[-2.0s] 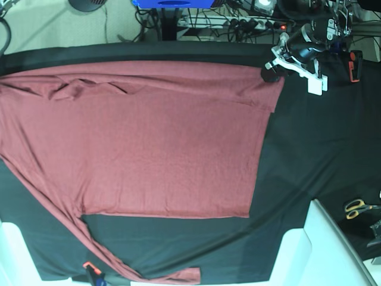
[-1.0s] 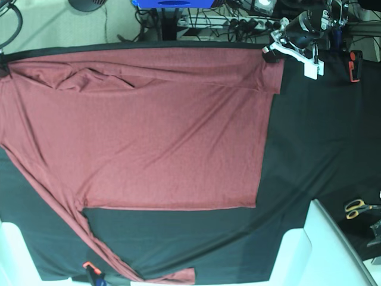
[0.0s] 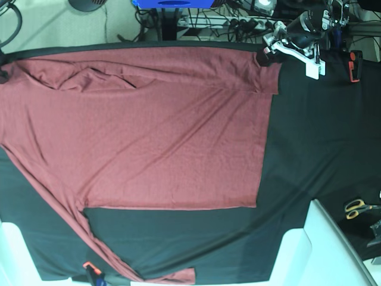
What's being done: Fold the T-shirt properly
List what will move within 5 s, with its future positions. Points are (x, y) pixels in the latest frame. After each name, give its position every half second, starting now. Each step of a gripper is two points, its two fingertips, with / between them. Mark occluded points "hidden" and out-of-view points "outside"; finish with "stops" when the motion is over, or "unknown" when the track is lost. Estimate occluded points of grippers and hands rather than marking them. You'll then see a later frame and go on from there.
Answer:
robot's left gripper: (279, 57)/(263, 64) (319, 59)/(303, 72) (319, 79)/(305, 88) (314, 83)/(313, 84) (314, 84)/(313, 84) (314, 82)/(313, 82) stops
robot's right gripper: (1, 83)/(0, 68) outside outside (3, 157)/outside (10, 160)/outside (12, 153)/outside (9, 148)/(5, 147) (8, 147)/(7, 147) (4, 138)/(3, 137) (10, 119)/(5, 117) (21, 168)/(7, 163)

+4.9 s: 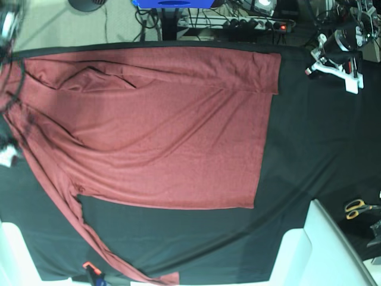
red long-sleeved T-shirt: (135, 129) (135, 129) (135, 129) (133, 128) (132, 128) (130, 128) (129, 127) (129, 127) (130, 122) stops
robot's left gripper: (313, 77)/(312, 78) (313, 79)/(312, 79) (312, 79)/(312, 79) (312, 79)/(312, 79) (315, 103)/(315, 103) (293, 150)/(275, 160) (268, 159)/(251, 169) (247, 157)/(247, 158) (259, 136)/(259, 136) (267, 137)/(258, 139) (288, 162)/(272, 171)
robot's right gripper: (14, 163)/outside (44, 170)/(32, 166) (34, 178)/(23, 174) (34, 165)/(20, 160) (27, 166)/(27, 166) (16, 169)/(16, 169) (19, 170)/(18, 170) (19, 170)/(18, 170) (19, 167)/(18, 167) stops

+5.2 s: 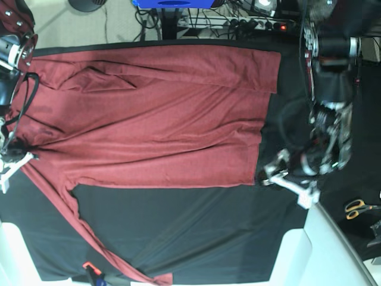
red long-sleeved T-shirt: (130, 120) (130, 120) (130, 122) (131, 123) (132, 125) (132, 127) (133, 128) (133, 128) (134, 128) (135, 128) (135, 125)
robot's left gripper: (281, 172)/(265, 181) (263, 176)/(247, 185) (246, 177)/(245, 177) (251, 190)/(251, 190) (249, 206)/(248, 206) (248, 215)/(247, 216) (258, 220)/(257, 221) (258, 213)/(257, 213) (256, 216)/(256, 216) (272, 215)/(271, 215) (267, 205)/(266, 206)
robot's right gripper: (19, 167)/(19, 167) (19, 167)/(18, 166) (19, 167)/(18, 167) (17, 172)/(17, 172) (14, 186)/(13, 186) (13, 190)/(13, 190) (14, 189)/(13, 189) (22, 186)/(21, 186) (16, 181)/(15, 181) (24, 185)/(24, 185) (21, 184)/(20, 184)

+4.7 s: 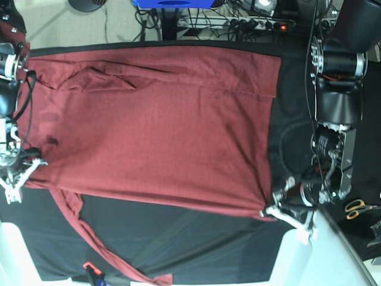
red long-sleeved T-shirt: (136, 128) (135, 123) (132, 118) (131, 115) (130, 112) (130, 112) (130, 111) (130, 112) (130, 115) (132, 127) (132, 131)
robot's left gripper: (271, 214)/(270, 215) (263, 197)/(262, 197) (257, 181)/(256, 181) (254, 165)/(253, 166) (254, 161)/(253, 162) (253, 156)/(252, 156) (254, 157)/(253, 158) (254, 158)/(254, 158) (254, 171)/(254, 171) (260, 206)/(260, 206) (261, 208)/(260, 208)
robot's right gripper: (23, 185)/(23, 185) (20, 180)/(19, 180) (19, 166)/(18, 166) (16, 159)/(16, 159) (17, 150)/(16, 150) (27, 162)/(7, 166) (57, 176)/(39, 179) (44, 172)/(33, 173) (29, 186)/(29, 186) (21, 204)/(21, 204) (27, 210)/(26, 210)

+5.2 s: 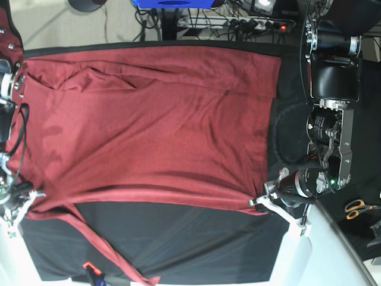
red long-sleeved T-shirt: (132, 132) (132, 125) (129, 118) (128, 111) (128, 108) (129, 107) (130, 106) (129, 105) (128, 102) stops
robot's left gripper: (260, 208)/(260, 208) (259, 194)/(258, 195) (256, 170)/(255, 170) (252, 162)/(251, 162) (253, 150)/(252, 151) (257, 144)/(256, 144) (259, 141)/(258, 141) (257, 125)/(257, 125) (256, 118)/(256, 118) (256, 112)/(255, 112) (265, 114)/(248, 114)
robot's right gripper: (25, 215)/(25, 215) (27, 194)/(26, 194) (18, 182)/(18, 182) (12, 167)/(12, 167) (11, 153)/(10, 153) (10, 138)/(10, 138) (18, 124)/(18, 124) (16, 125)/(15, 125) (11, 123)/(10, 123) (13, 122)/(12, 122) (21, 121)/(4, 124)

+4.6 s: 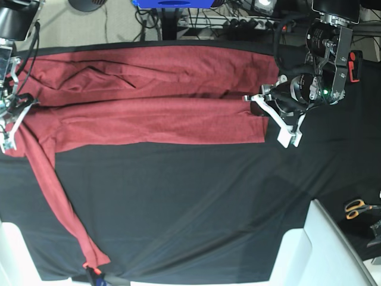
robot's left gripper: (256, 112)/(255, 112) (272, 115)/(244, 116) (322, 133)/(296, 144) (341, 91)/(341, 91) (337, 92)/(336, 92) (320, 91)/(320, 91) (319, 94)/(319, 94) (318, 96)/(318, 97) (308, 103)/(308, 103) (307, 96)/(307, 96) (308, 95)/(308, 95)
robot's right gripper: (12, 122)/(12, 122) (20, 125)/outside (29, 184)/(9, 185) (32, 184)/(15, 179) (43, 174)/(32, 173) (31, 179)/(31, 179) (35, 164)/(35, 164) (52, 138)/(51, 138) (69, 113)/(69, 113) (67, 136)/(53, 140) (56, 194)/(45, 193)

